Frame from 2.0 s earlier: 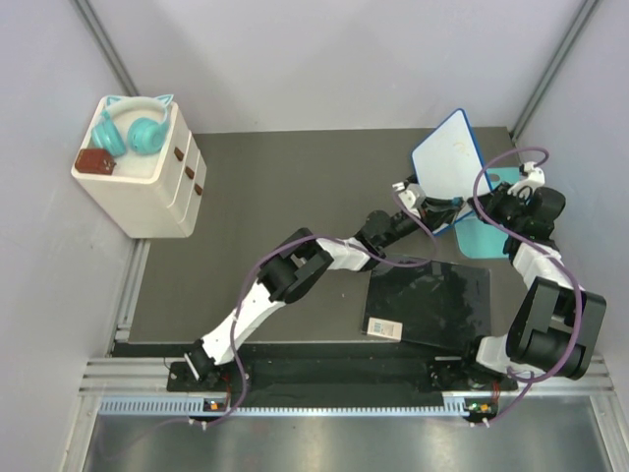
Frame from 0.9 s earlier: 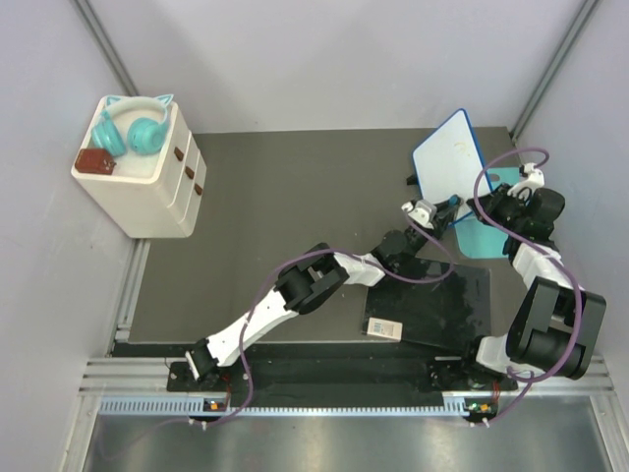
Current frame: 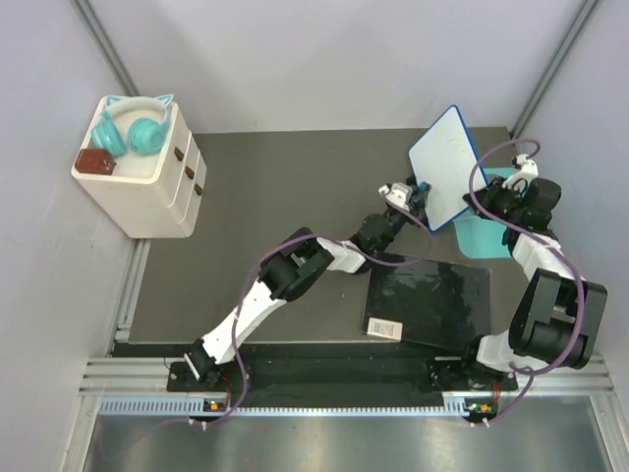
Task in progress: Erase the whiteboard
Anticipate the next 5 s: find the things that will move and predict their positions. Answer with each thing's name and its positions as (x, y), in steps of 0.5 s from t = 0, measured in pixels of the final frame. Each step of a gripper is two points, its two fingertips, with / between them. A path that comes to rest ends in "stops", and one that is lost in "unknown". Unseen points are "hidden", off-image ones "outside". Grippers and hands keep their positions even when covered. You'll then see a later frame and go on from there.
blue-framed whiteboard: (447, 167) (433, 160) (397, 164) (381, 195) (379, 189) (381, 185) (382, 183) (388, 172) (390, 179) stops
small blue eraser: (423, 189) (397, 166) (388, 161) (385, 161) (341, 152) (330, 166) (329, 173) (334, 180) (335, 181) (349, 172) (376, 156)
robot's left gripper: (420, 187)/(424, 189) (389, 159)/(393, 161) (385, 160)/(389, 162) (381, 160)/(385, 161) (341, 153)/(345, 154) (328, 167)/(332, 169) (329, 174)/(333, 176) (333, 180)/(337, 182) (334, 182)/(338, 184) (350, 173)/(354, 175) (388, 140)/(391, 142)
robot's right gripper: (464, 197)/(464, 197) (452, 188)/(453, 188) (421, 206)/(421, 206) (405, 237)/(406, 237) (407, 218)/(408, 219) (413, 200)/(413, 200) (415, 198)/(415, 198) (421, 181)/(421, 181) (422, 199)/(423, 199) (422, 206)/(422, 206) (420, 205)/(420, 205)

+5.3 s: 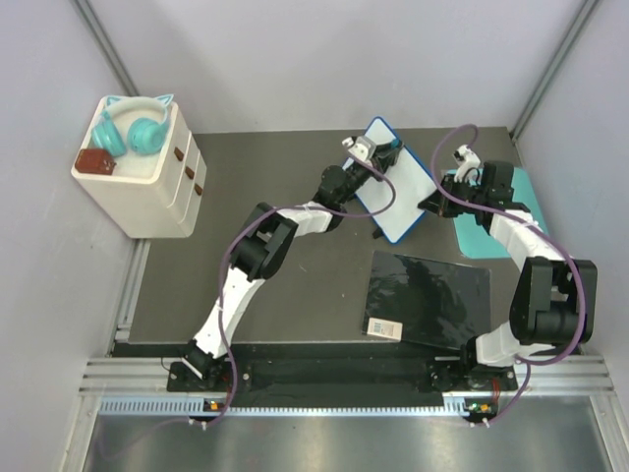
small blue eraser: (394, 146) (403, 151) (385, 143) (392, 152) (398, 151) (386, 150) (395, 180) (410, 210) (398, 222) (382, 228) hidden
robot's left gripper: (395, 146)/(398, 148) (403, 156)/(406, 159) (377, 139)/(380, 141) (382, 153)/(386, 156) (409, 147)/(413, 150) (374, 143)/(378, 145) (406, 190)/(410, 193) (411, 211)/(415, 213) (401, 224)/(405, 225) (371, 229)/(376, 230) (319, 205)/(324, 205)

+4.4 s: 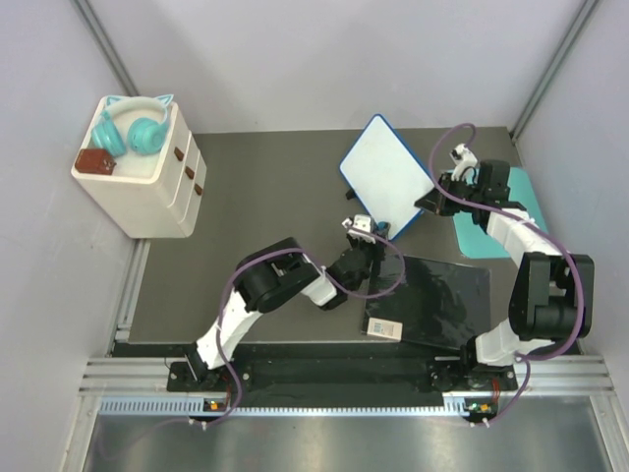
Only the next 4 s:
blue-framed whiteboard: (386, 177) (385, 176) (389, 180) (394, 181) (398, 183) (400, 185) stops
robot's left gripper: (379, 227)/(383, 228) (328, 210)/(333, 211) (304, 208)/(309, 209) (303, 209)/(308, 209) (301, 213)/(306, 213) (301, 214)/(306, 214) (301, 215)/(306, 215) (301, 203)/(306, 203) (281, 209)/(313, 210)
robot's right gripper: (417, 204)/(417, 204) (416, 203)/(416, 203) (418, 209)/(419, 209) (418, 210)/(419, 210) (416, 224)/(421, 225) (415, 227)/(424, 228) (416, 225)/(435, 226) (423, 226)/(444, 228) (425, 235)/(453, 238)

